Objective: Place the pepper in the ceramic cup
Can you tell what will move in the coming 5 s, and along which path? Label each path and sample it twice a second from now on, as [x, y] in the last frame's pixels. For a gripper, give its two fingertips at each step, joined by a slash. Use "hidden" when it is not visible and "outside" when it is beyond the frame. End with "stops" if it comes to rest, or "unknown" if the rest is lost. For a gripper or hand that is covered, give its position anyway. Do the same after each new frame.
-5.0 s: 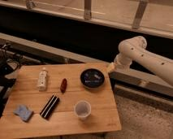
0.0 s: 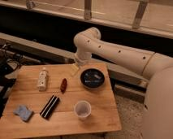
robot's right gripper: [72, 76]/[84, 65] [70, 77]/[80, 64] [69, 78]/[78, 64] [67, 77]/[76, 63] [65, 78]/[74, 64] [60, 81]/[71, 69] [57, 81]/[71, 72] [58, 83]/[70, 72] [58, 84]/[70, 73] [56, 86]/[69, 77] [57, 86]/[69, 77]

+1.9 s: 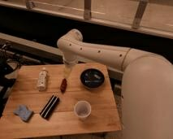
robot's right gripper: [66, 78]/[74, 63] [61, 81]/[71, 68] [57, 81]/[71, 72] [58, 83]/[70, 72] [58, 84]/[70, 73] [56, 85]/[69, 76] [56, 86]/[69, 77] [56, 86]/[70, 78] [56, 86]/[70, 79] [55, 90]/[69, 83] [57, 89]/[67, 84]

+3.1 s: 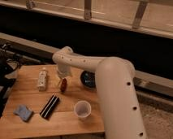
dark red pepper: [64, 86] [64, 86] [65, 86] [65, 86] [66, 86] [67, 86] [67, 86] [68, 86] [68, 86] stops
robot's right gripper: [57, 86]/[69, 77] [56, 86]/[70, 78] [56, 87]/[70, 80] [55, 90]/[69, 83] [58, 89]/[66, 84] [62, 86]/[63, 85] [62, 83]/[63, 83] [61, 81]/[62, 81] [63, 82]/[64, 81] [65, 83]/[66, 83] [67, 85]/[68, 85]

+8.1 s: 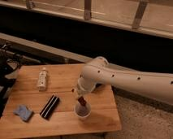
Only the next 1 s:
dark red pepper: [79, 98] [79, 101] [82, 107]
robot's right gripper: [76, 97]/[81, 95] [71, 102]/[84, 97] [70, 102]/[86, 96]

